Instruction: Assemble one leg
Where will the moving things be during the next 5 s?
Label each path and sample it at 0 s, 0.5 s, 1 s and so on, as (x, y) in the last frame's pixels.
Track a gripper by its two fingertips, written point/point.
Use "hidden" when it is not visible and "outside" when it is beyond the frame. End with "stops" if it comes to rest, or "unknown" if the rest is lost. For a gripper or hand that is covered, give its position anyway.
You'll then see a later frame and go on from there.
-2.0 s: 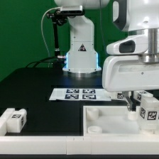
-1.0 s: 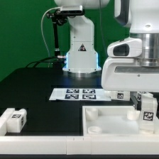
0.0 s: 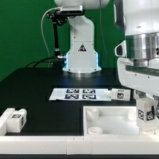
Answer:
gripper: (147, 110)/(155, 113) (139, 109)/outside (138, 110)/outside (135, 111)/outside (134, 113)/outside (134, 114)/(158, 112) (140, 113)/(153, 113) (143, 112)/(154, 114) (150, 112)/(156, 116) (138, 111)/outside (133, 112)/outside

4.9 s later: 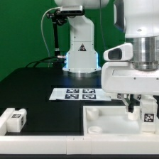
gripper: (134, 112)/outside (136, 112)/outside (143, 112)/(156, 113) (144, 111)/(154, 115) (148, 112)/(152, 116) (140, 110)/outside (134, 111)/outside (138, 111)/outside (142, 111)/(156, 113) (144, 110)/(154, 114) (147, 110)/(151, 115)

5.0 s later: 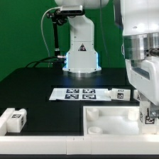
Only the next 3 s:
gripper: (147, 110)/(151, 115) (139, 110)/outside (134, 112)/outside (139, 113)/outside (144, 113)/(156, 115) (147, 112)/(152, 117) (149, 112)/(150, 117)

